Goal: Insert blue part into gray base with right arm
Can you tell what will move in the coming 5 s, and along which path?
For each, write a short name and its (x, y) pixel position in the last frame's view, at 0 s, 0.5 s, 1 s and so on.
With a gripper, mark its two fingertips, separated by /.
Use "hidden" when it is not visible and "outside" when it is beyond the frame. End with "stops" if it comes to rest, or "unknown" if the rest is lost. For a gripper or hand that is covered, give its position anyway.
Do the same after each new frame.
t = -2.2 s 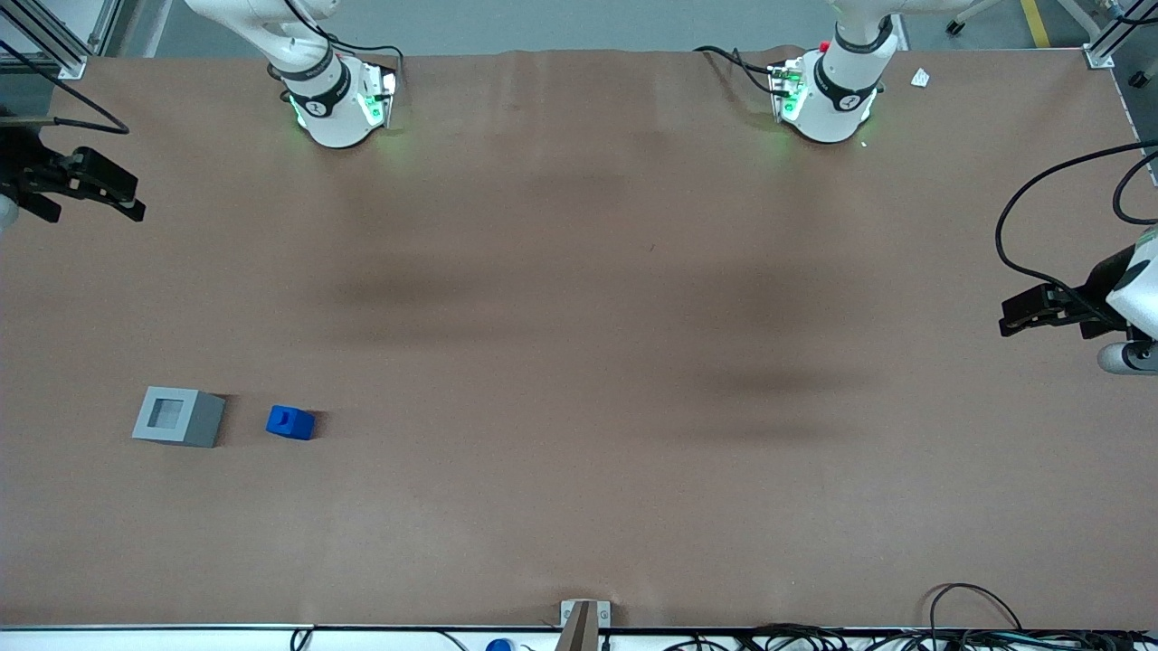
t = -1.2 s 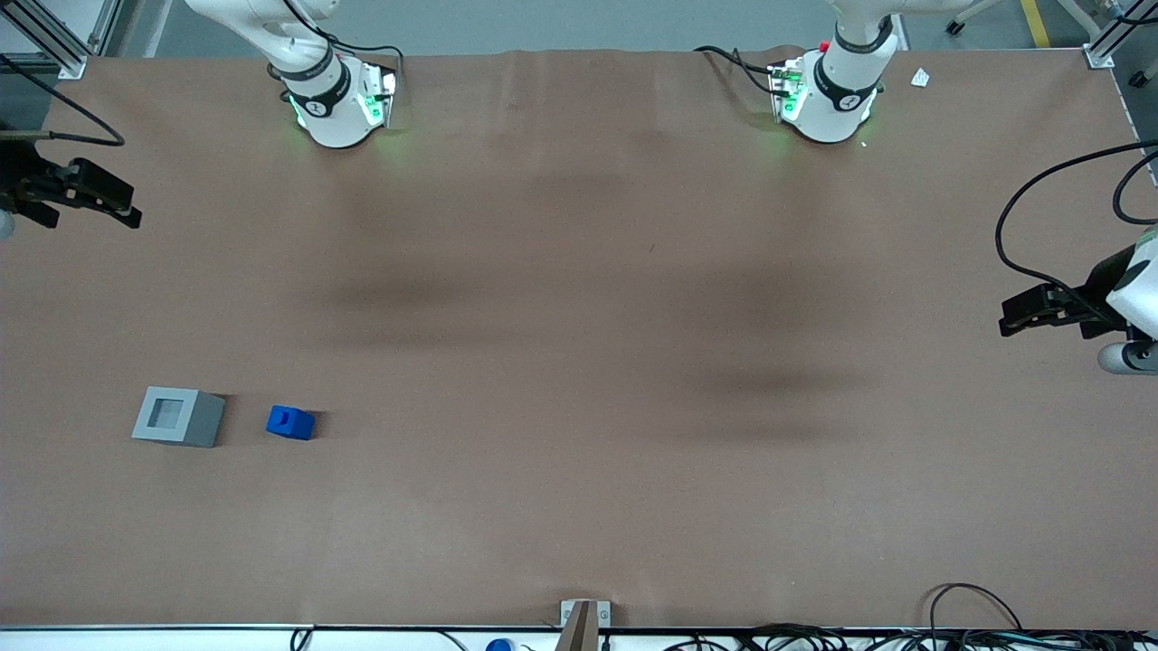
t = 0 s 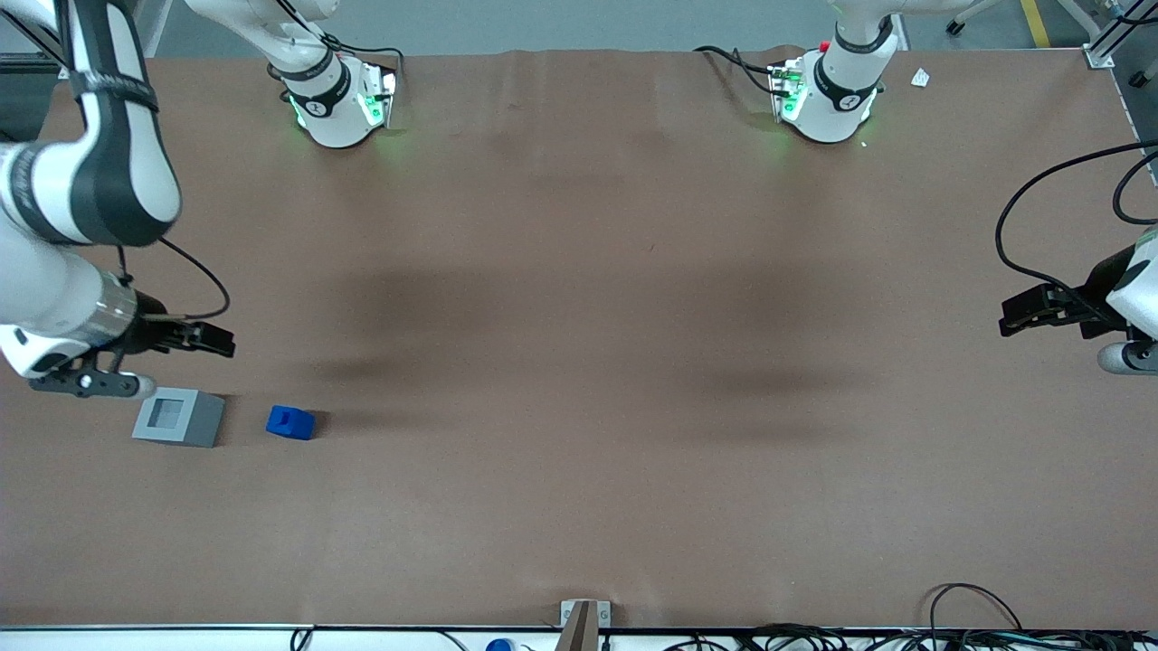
blue part: (289, 421) (289, 421) (289, 421) (289, 421) (289, 421) (289, 421) (289, 422) (289, 423) (239, 411) (188, 400) (171, 400)
gripper: (173, 347)/(231, 351) (223, 387)/(275, 392) (254, 400)/(301, 410) (261, 409)/(307, 420) (263, 410)/(306, 420) (265, 413)/(305, 421) (269, 415)/(303, 422) (271, 417)/(296, 422) (230, 405)/(257, 409) (164, 398)/(192, 399) (146, 396)/(175, 397)

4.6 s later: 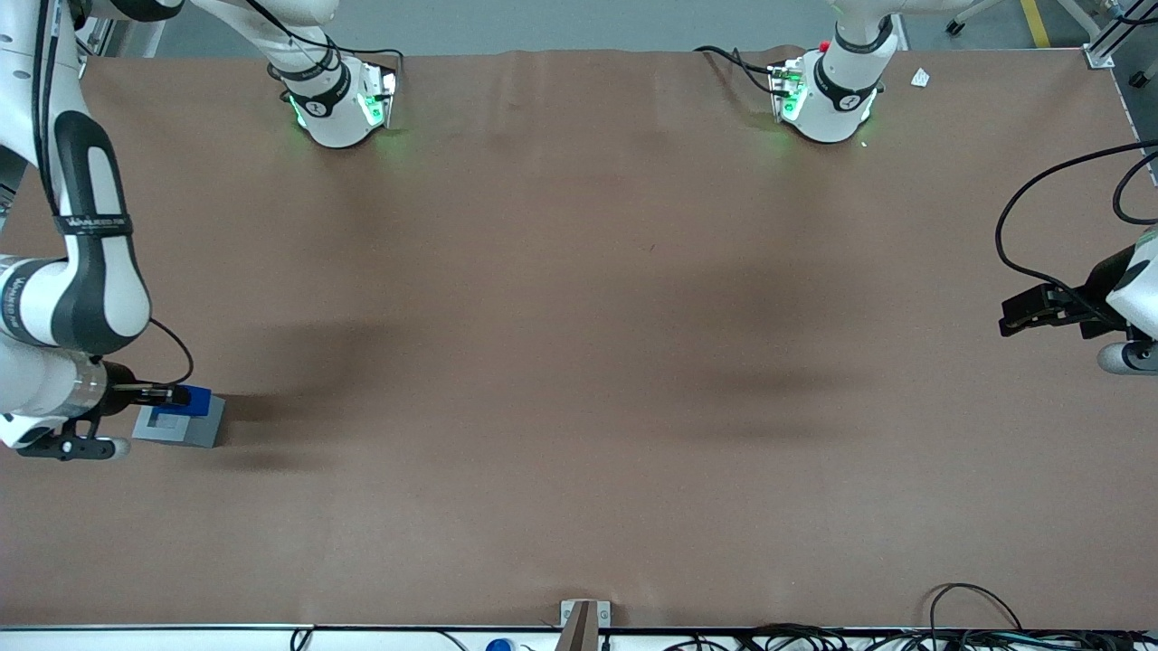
blue part: (183, 400) (170, 400) (154, 403) (145, 406) (151, 407) stops
gripper: (159, 398)/(187, 399) (146, 396)/(175, 397) (132, 400)/(160, 402) (122, 401)/(150, 404) (126, 402)/(153, 405) (130, 403)/(158, 405) (129, 405)/(157, 407) (129, 405)/(157, 407) (131, 408)/(159, 410) (133, 410)/(160, 412) (117, 409)/(167, 413)

